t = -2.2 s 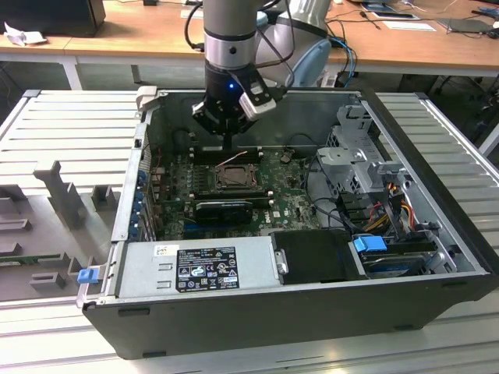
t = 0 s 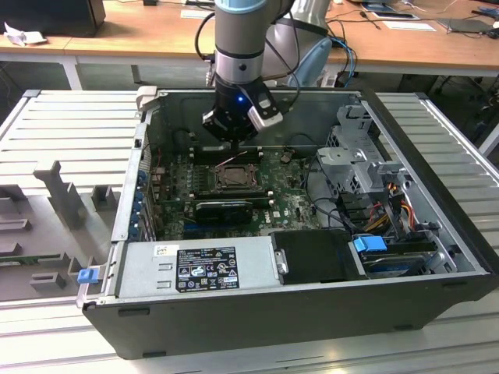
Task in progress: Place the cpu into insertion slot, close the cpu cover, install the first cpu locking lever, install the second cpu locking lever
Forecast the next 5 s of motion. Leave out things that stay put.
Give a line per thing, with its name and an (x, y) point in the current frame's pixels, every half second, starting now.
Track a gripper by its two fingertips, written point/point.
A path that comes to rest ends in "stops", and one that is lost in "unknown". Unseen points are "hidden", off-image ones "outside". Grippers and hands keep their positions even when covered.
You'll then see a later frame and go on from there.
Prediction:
gripper: (234, 155)/(234, 155) (238, 155)/(238, 155) (239, 156)/(239, 156) (240, 158)/(240, 158) (241, 160)/(241, 160) (241, 160)/(241, 160) (241, 161)/(241, 161) (242, 162)/(241, 162) stops

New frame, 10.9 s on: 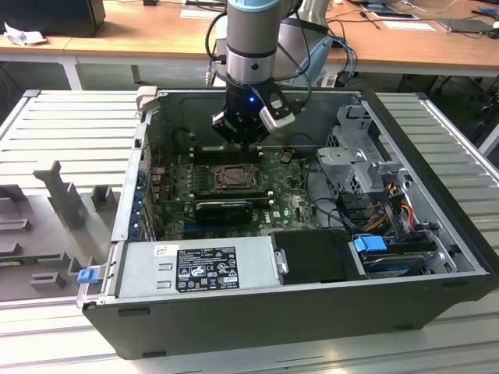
gripper: (244, 158)/(243, 158) (244, 153)/(244, 153) (244, 154)/(244, 154) (244, 155)/(244, 155) (245, 151)/(245, 151) (245, 146)/(245, 146) (245, 143)/(245, 143) (246, 142)/(245, 142) (246, 144)/(246, 144) (246, 147)/(246, 147) (247, 150)/(246, 150)

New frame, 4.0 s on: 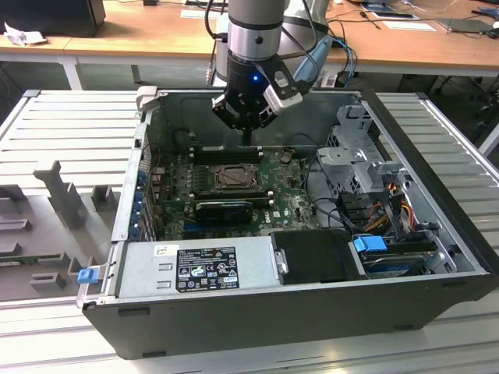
gripper: (246, 144)/(246, 144) (246, 147)/(246, 147) (247, 150)/(246, 150) (247, 153)/(247, 153) (247, 154)/(247, 154) (247, 157)/(247, 157) (246, 162)/(246, 162) (247, 171)/(246, 171) (246, 176)/(246, 176) (245, 179)/(245, 179) (242, 179)/(242, 179)

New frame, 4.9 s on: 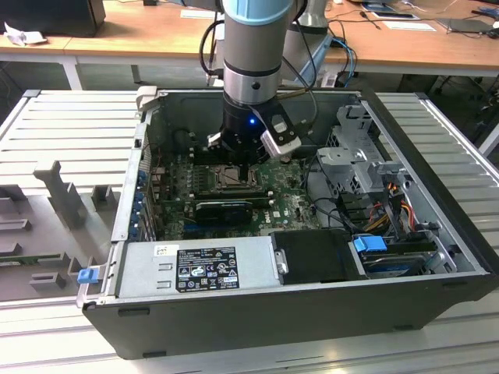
gripper: (243, 179)/(242, 179) (238, 179)/(237, 179) (232, 181)/(232, 181) (229, 183)/(229, 183) (227, 183)/(227, 183) (227, 186)/(226, 186) stops

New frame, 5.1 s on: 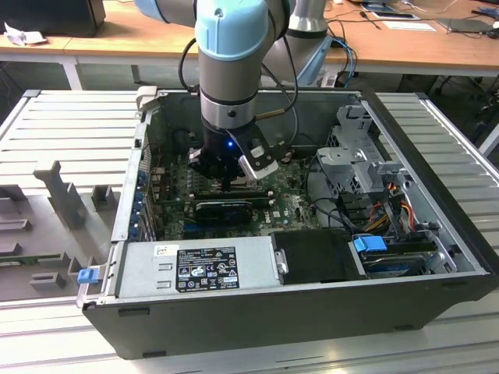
gripper: (226, 189)/(226, 189) (226, 189)/(226, 189) (223, 190)/(223, 190) (219, 190)/(219, 190) (217, 190)/(217, 190) stops

